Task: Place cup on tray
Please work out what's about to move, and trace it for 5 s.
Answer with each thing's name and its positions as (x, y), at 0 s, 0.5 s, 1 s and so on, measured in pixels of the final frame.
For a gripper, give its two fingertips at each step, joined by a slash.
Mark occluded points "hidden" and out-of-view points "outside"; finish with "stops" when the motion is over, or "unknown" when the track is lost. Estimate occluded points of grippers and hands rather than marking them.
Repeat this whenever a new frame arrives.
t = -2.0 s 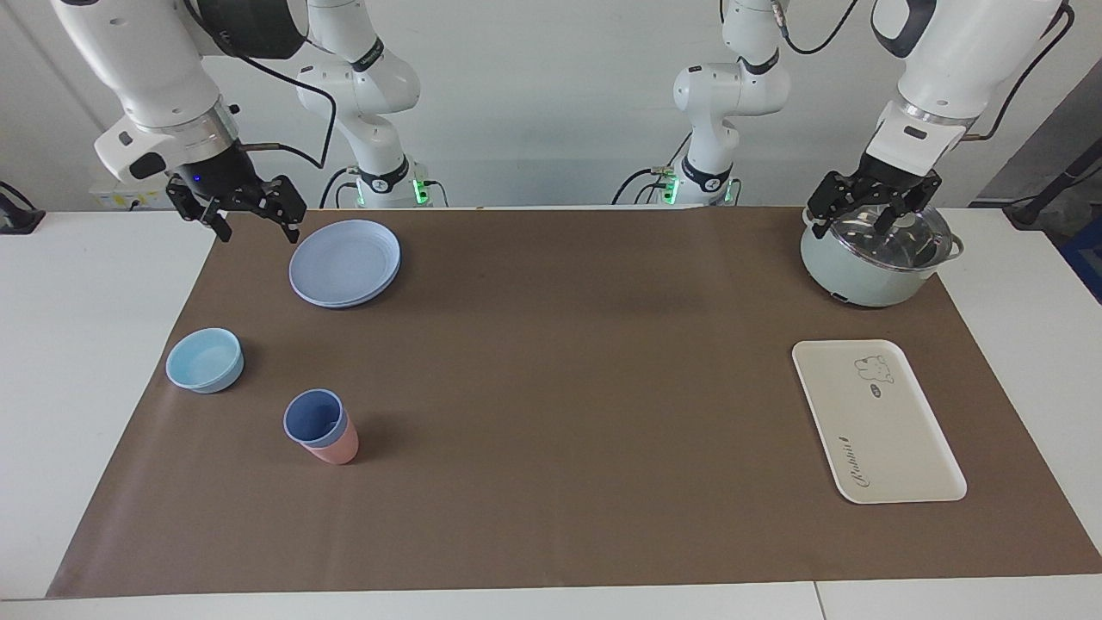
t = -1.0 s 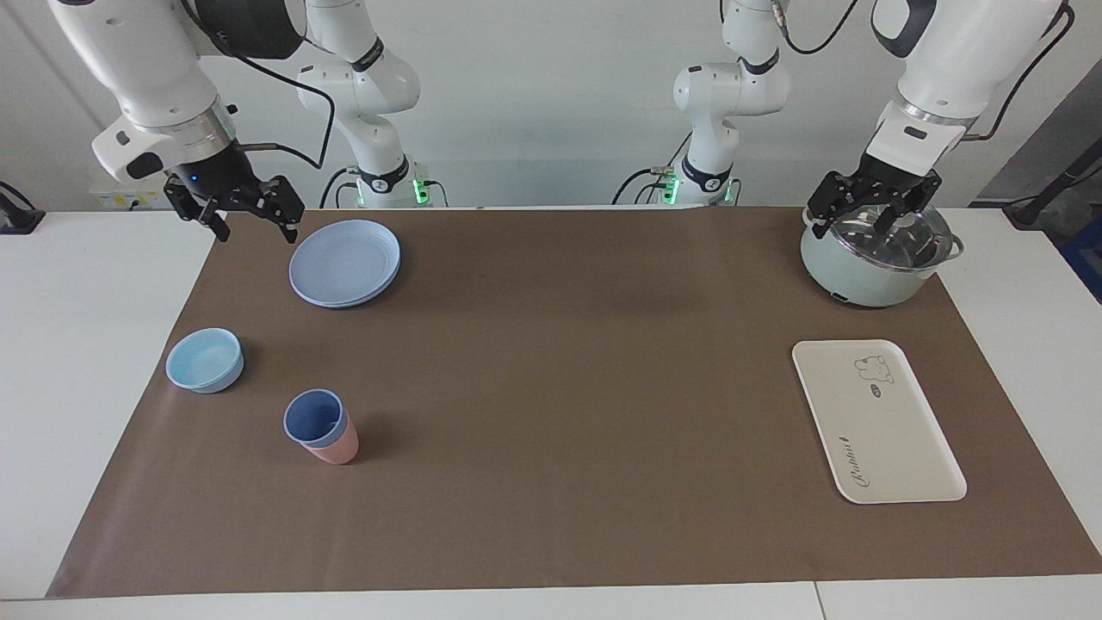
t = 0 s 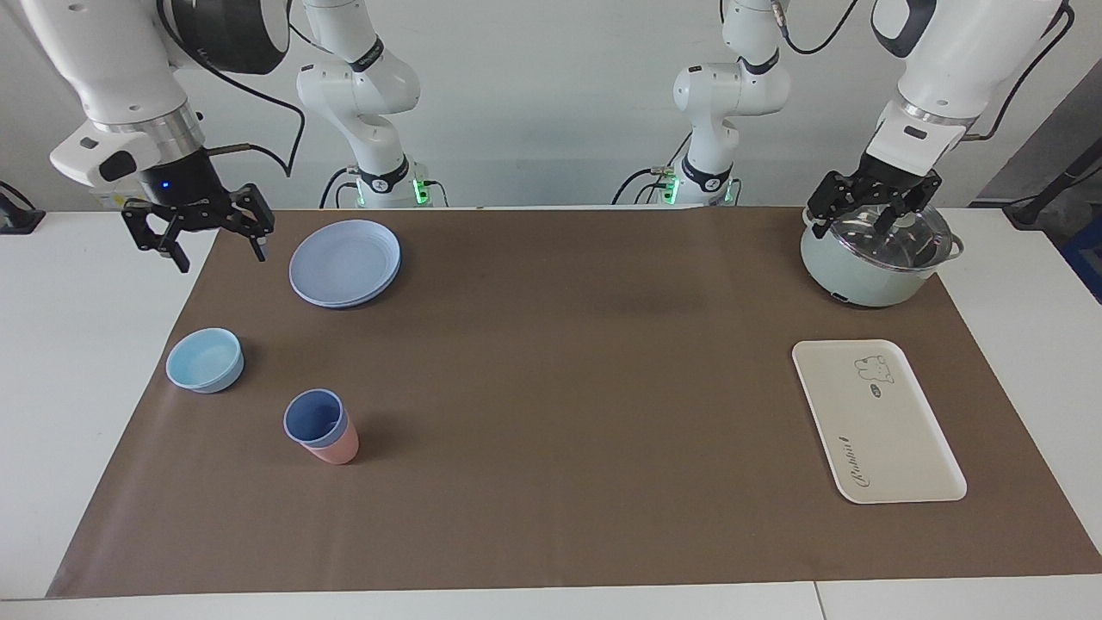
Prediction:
robot's right gripper: (187, 270)/(259, 259) (161, 342)/(231, 315) (171, 381)/(232, 345) (199, 411)/(252, 372) (243, 432)/(286, 389) (267, 437)/(306, 393) (291, 446)/(329, 401) (298, 450)/(336, 405) (304, 453)/(343, 409) (310, 456)/(349, 413) (317, 456)/(356, 414)

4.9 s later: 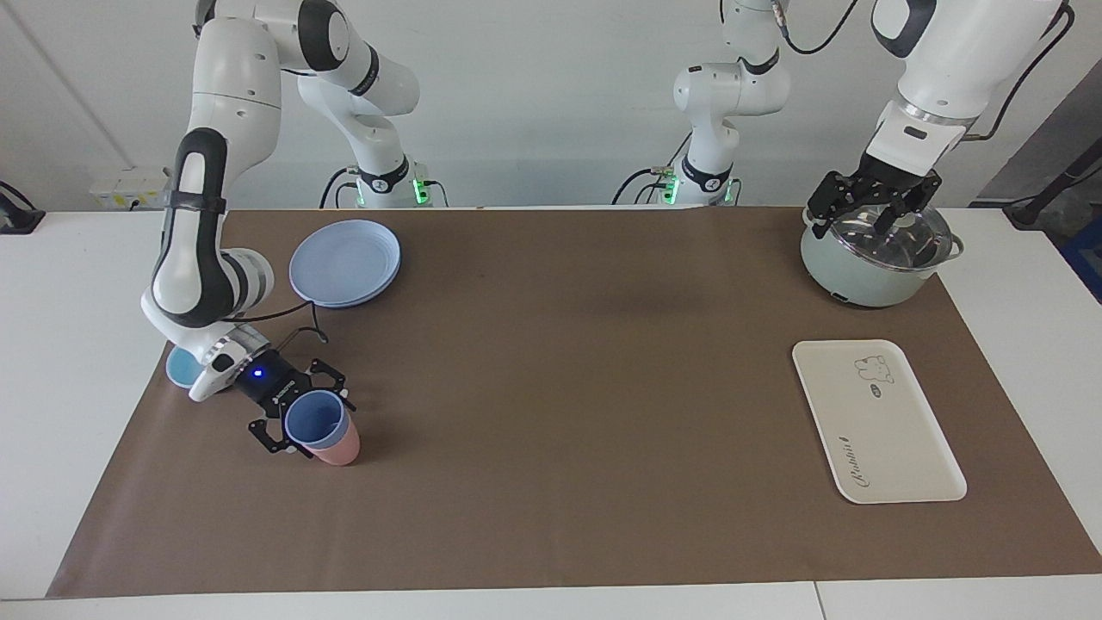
blue cup: (320, 424) (320, 425) (298, 419) (319, 396) (363, 378) (434, 359) (481, 333) (494, 320) stops
pink cup: (329, 436) (331, 436) (309, 427) (323, 398) (362, 374) (429, 354) (470, 329) (479, 315) stops
robot's left gripper: (820, 234)/(878, 230) (820, 234)/(878, 230) (820, 234)/(878, 230) (819, 234)/(877, 230) (786, 241)/(839, 246) (704, 338)/(742, 330) (579, 359)/(611, 351) (535, 353)/(561, 347) (521, 343)/(537, 340) (547, 346)/(562, 341) (516, 326)/(531, 322)
robot's right gripper: (316, 456)/(355, 413) (319, 456)/(353, 420) (294, 450)/(334, 414) (290, 418)/(336, 385) (346, 395)/(397, 371) (396, 373)/(445, 354) (455, 336)/(499, 321) (457, 327)/(500, 313) stops

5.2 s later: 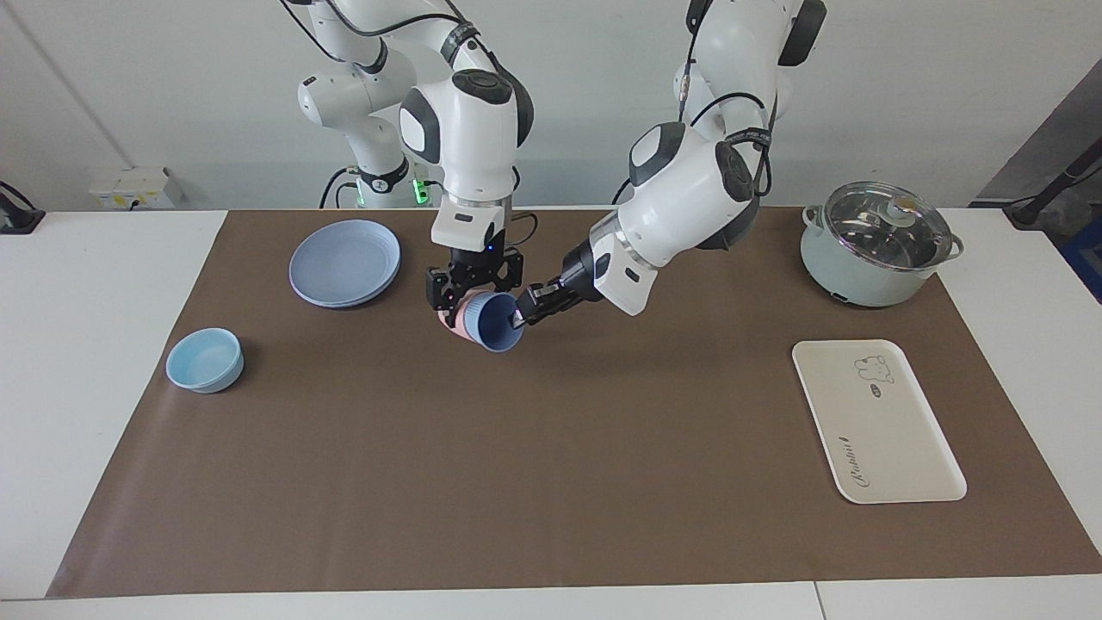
blue cup: (487, 319) (487, 314) (489, 310) (576, 340) (750, 384) (914, 384) (916, 381) (908, 385) stops
pink cup: (474, 313) (474, 313) (474, 315) (474, 317) (442, 330) (363, 362) (322, 423) (314, 445) (320, 441) stops
robot's left gripper: (513, 323)/(528, 319) (502, 305)/(511, 304) (511, 308)/(514, 307) (564, 321)/(567, 321) (790, 388)/(792, 386) (940, 376)/(943, 375) (939, 370)/(942, 369) (940, 371)/(965, 365) (897, 337)/(936, 330) (848, 278)/(906, 269) (834, 253)/(893, 246)
robot's right gripper: (452, 326)/(496, 313) (451, 326)/(495, 313) (452, 326)/(496, 313) (452, 328)/(496, 315) (432, 340)/(478, 326) (342, 381)/(394, 356) (302, 441)/(352, 410) (297, 466)/(341, 433) (303, 460)/(344, 428) (312, 459)/(352, 427) (311, 458)/(361, 421)

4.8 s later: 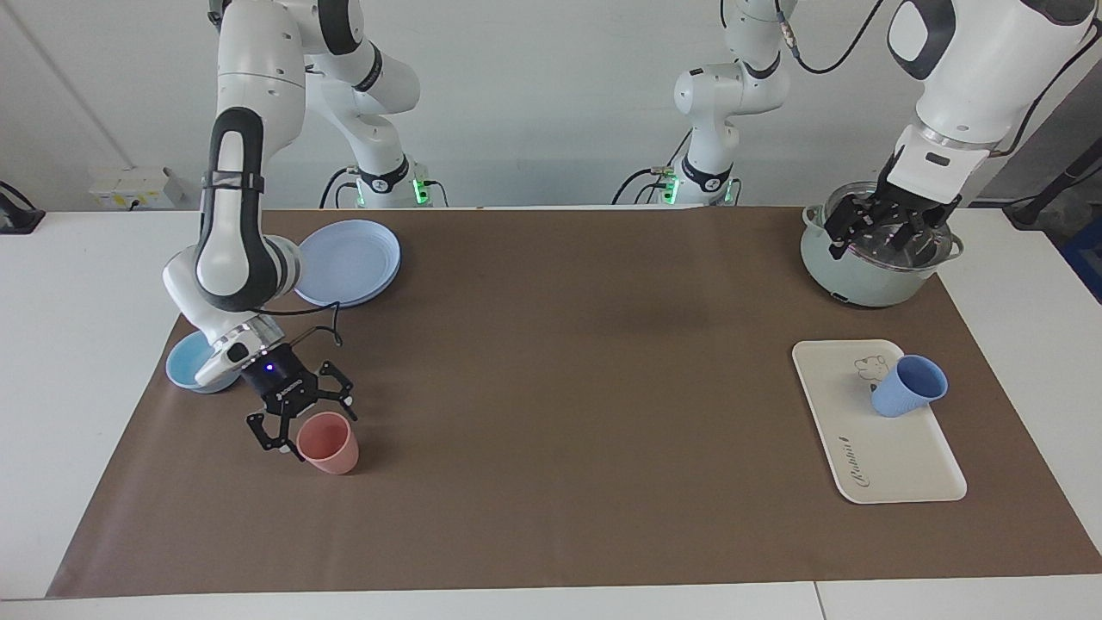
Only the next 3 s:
robot's left gripper: (837, 254)/(895, 246) (828, 255)/(887, 249) (828, 253)/(888, 250) (814, 249)/(872, 249) (817, 251)/(875, 250) (824, 251)/(882, 249) (837, 252)/(895, 248)
robot's right gripper: (308, 460)/(355, 423) (310, 450)/(362, 413) (283, 435)/(339, 399) (258, 407)/(321, 378) (230, 330)/(298, 321) (232, 240)/(294, 242) (240, 225)/(301, 227)

